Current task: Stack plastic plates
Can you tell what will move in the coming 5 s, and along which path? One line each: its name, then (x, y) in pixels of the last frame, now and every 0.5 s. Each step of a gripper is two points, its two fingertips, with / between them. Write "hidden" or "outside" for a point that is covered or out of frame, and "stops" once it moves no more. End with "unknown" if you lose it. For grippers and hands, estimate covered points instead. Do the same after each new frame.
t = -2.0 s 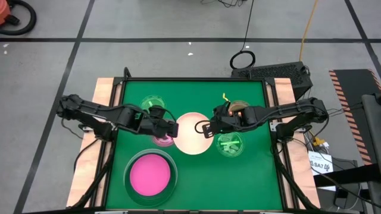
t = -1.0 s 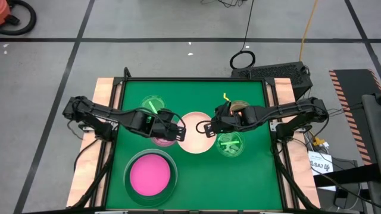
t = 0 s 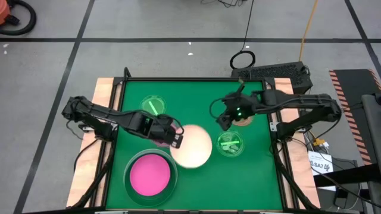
peach plastic plate: (191, 146) (165, 162) (149, 165) (149, 169) (150, 176) stops
robot's left gripper: (174, 138)/(175, 139) (153, 154)/(154, 155) (146, 146)/(146, 148) (149, 150)/(149, 152) (152, 152)/(152, 153) (155, 153)/(156, 155) (168, 154)/(169, 155) (170, 150)/(171, 151) (173, 149)/(174, 150) (175, 148)/(176, 149) (175, 147)/(176, 148)
robot's right gripper: (216, 121)/(222, 115) (231, 116)/(235, 107) (231, 116)/(236, 107) (226, 119)/(233, 114) (221, 124)/(228, 120) (223, 128)/(231, 124) (225, 142)/(233, 135) (234, 139)/(243, 132) (239, 136)/(245, 128) (243, 142)/(250, 137) (240, 142)/(245, 139)

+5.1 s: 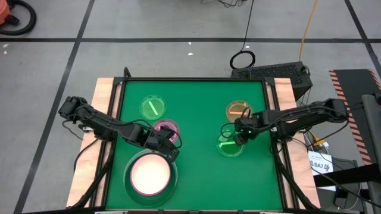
translucent green plate: (230, 143) (230, 143) (224, 144) (218, 145) (212, 144) (204, 141) (199, 135) (196, 129) (196, 127) (195, 128) (190, 141)
robot's left gripper: (175, 147)/(176, 148) (176, 147)/(176, 147) (176, 146)/(176, 147) (176, 146)/(176, 147) (176, 144)/(177, 145) (176, 142)/(177, 143) (177, 133)/(182, 134) (177, 125)/(184, 126) (182, 124)/(184, 124) (183, 122)/(183, 122) (176, 135)/(176, 135)
robot's right gripper: (239, 141)/(244, 138) (240, 140)/(244, 139) (237, 138)/(237, 138) (229, 139)/(229, 139) (227, 139)/(227, 139) (219, 139)/(219, 139) (211, 130)/(211, 130) (210, 127)/(210, 127) (211, 125)/(211, 125) (210, 123)/(212, 124) (209, 126)/(214, 127)

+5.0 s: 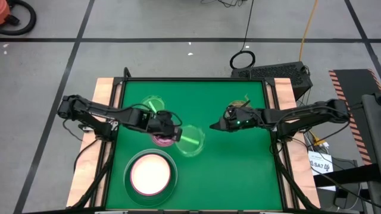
translucent green plate: (190, 141) (160, 161) (151, 166) (150, 169) (150, 171) stops
robot's left gripper: (176, 135)/(176, 135) (153, 151)/(153, 151) (149, 155)/(149, 155) (149, 156)/(149, 156) (153, 160)/(152, 160) (154, 155)/(154, 159) (161, 144)/(163, 149) (159, 132)/(162, 135) (156, 121)/(159, 122) (154, 119)/(157, 119) (152, 120)/(157, 122)
robot's right gripper: (209, 126)/(214, 127) (213, 126)/(216, 126) (214, 133)/(217, 133) (214, 130)/(216, 131) (215, 127)/(217, 128) (224, 125)/(230, 127) (226, 127)/(232, 128) (227, 132)/(234, 132) (229, 143)/(235, 140) (231, 146)/(235, 141) (227, 137)/(232, 134)

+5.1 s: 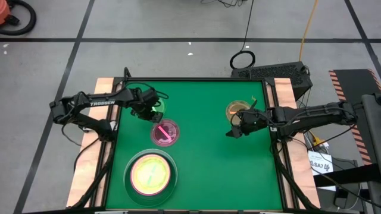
translucent pink plate: (165, 133) (165, 133) (165, 133) (166, 133) (172, 131) (179, 129) (183, 128) (179, 140) (160, 152) (155, 156) (151, 160)
robot's left gripper: (151, 120)/(157, 122) (149, 122)/(155, 123) (151, 124)/(156, 126) (153, 127)/(155, 128) (160, 128)/(160, 128) (169, 122)/(169, 122) (173, 119)/(173, 119) (171, 127)/(171, 127) (158, 137)/(158, 137) (155, 140)/(155, 140) (154, 146)/(154, 146)
robot's right gripper: (226, 135)/(231, 133) (223, 130)/(229, 129) (222, 128)/(227, 128) (222, 128)/(227, 127) (222, 126)/(227, 126) (222, 129)/(227, 128) (222, 131)/(227, 129) stops

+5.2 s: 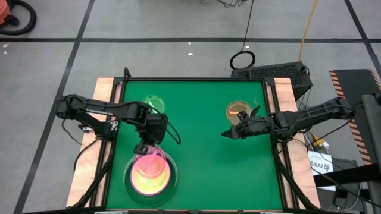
translucent pink plate: (149, 162) (151, 160) (151, 167) (151, 171) stops
robot's left gripper: (154, 146)/(154, 146) (156, 145)/(156, 145) (157, 154)/(157, 154) (158, 155)/(156, 159) (161, 152)/(159, 157) (161, 151)/(160, 156) (159, 157)/(159, 163) (160, 153)/(160, 155) (157, 158)/(157, 160) (164, 140)/(165, 141) (161, 113)/(162, 114)

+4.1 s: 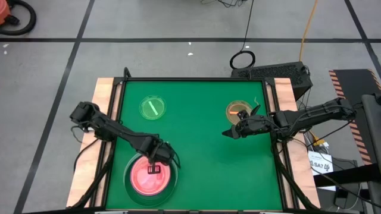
translucent green plate: (153, 108) (153, 108) (153, 108) (153, 108) (153, 108) (153, 108) (153, 107) (160, 106) (167, 104) (167, 112) (162, 125)
robot's left gripper: (157, 156)/(157, 158) (164, 134)/(165, 135) (159, 108)/(160, 110) (147, 92)/(151, 94) (145, 90)/(149, 92) (145, 94)/(151, 97) (145, 98)/(149, 101) (151, 101)/(151, 101) (155, 96)/(155, 96) (157, 101)/(157, 101) (152, 113)/(152, 113)
robot's right gripper: (222, 133)/(227, 132) (222, 133)/(226, 132) (222, 132)/(227, 132) (226, 128)/(232, 130) (226, 123)/(232, 126) (227, 126)/(233, 128) (227, 127)/(233, 128) (228, 120)/(234, 121) (238, 119)/(247, 122) stops

